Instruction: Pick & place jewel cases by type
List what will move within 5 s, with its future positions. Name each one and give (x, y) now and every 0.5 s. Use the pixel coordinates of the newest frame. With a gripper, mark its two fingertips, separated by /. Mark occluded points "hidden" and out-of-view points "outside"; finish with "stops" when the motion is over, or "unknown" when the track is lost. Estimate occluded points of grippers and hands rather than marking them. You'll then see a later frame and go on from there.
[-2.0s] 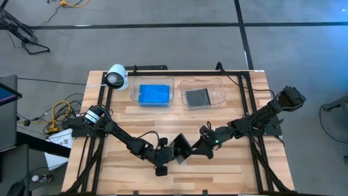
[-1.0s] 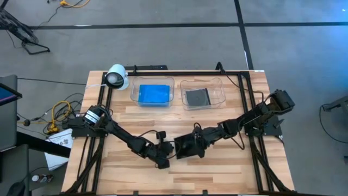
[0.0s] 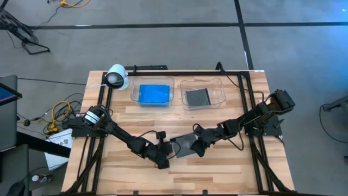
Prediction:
black jewel case: (184, 145) (183, 142) (183, 134) (184, 137) (185, 139) (185, 142) (183, 142) (183, 144) (184, 148) stops
robot's right gripper: (190, 149)/(191, 147) (189, 146)/(190, 144) (189, 133)/(190, 131) (191, 128)/(192, 128) (198, 136)/(201, 133) (195, 140)/(199, 135) (192, 144)/(195, 140) (192, 146)/(195, 142) (193, 149)/(195, 144) (193, 153)/(196, 147) (193, 154)/(195, 149)

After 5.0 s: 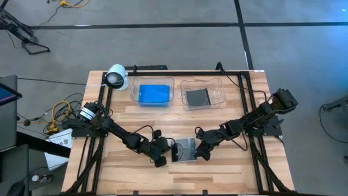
black jewel case: (184, 150) (183, 151) (184, 150) (185, 148) (185, 149) (186, 150) (186, 150) (185, 148) (185, 147) (184, 145) (181, 139)
robot's right gripper: (193, 154)/(195, 149) (193, 156)/(194, 150) (192, 153)/(193, 147) (190, 149)/(191, 144) (190, 149)/(191, 143) (190, 148)/(191, 144) (190, 146)/(191, 144) (191, 143)/(191, 141) (190, 141)/(191, 140) (190, 140)/(191, 139) (190, 135)/(190, 134)

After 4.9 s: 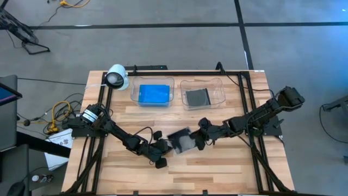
black jewel case: (182, 140) (181, 136) (181, 132) (179, 128) (178, 123) (185, 113) (200, 98) (203, 93) (201, 91) (198, 93) (196, 95)
robot's right gripper: (190, 136)/(191, 135) (189, 132)/(190, 131) (189, 130)/(189, 130) (187, 130)/(188, 129) (186, 126)/(187, 125) (194, 113)/(195, 112) (211, 99)/(212, 98) (213, 94)/(214, 93) (207, 90)/(208, 90) (205, 92)/(206, 91) (202, 93)/(203, 93)

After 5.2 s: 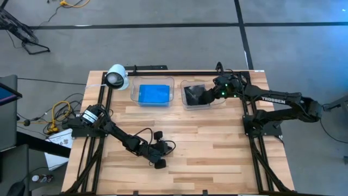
robot's left gripper: (171, 149)/(171, 149) (171, 149)/(171, 149) (171, 149)/(171, 149) (171, 148)/(171, 148) (178, 150)/(178, 150) (197, 140)/(197, 140) (180, 118)/(180, 118) (151, 115)/(151, 115) (146, 111)/(146, 111) (138, 112)/(138, 112) (131, 113)/(131, 113)
robot's right gripper: (203, 94)/(203, 93) (202, 93)/(204, 92) (203, 91)/(206, 90) (202, 90)/(204, 88) (205, 101)/(206, 97) (207, 111)/(207, 106) (214, 115)/(214, 110) (216, 114)/(216, 109) (217, 111)/(216, 106) (217, 111)/(216, 106) (219, 111)/(219, 106)

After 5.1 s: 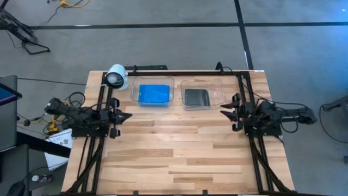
robot's right gripper: (221, 111)/(221, 106) (220, 115)/(220, 110) (219, 115)/(219, 110) (219, 115)/(218, 110) (218, 116)/(218, 112) (218, 119)/(217, 114) stops

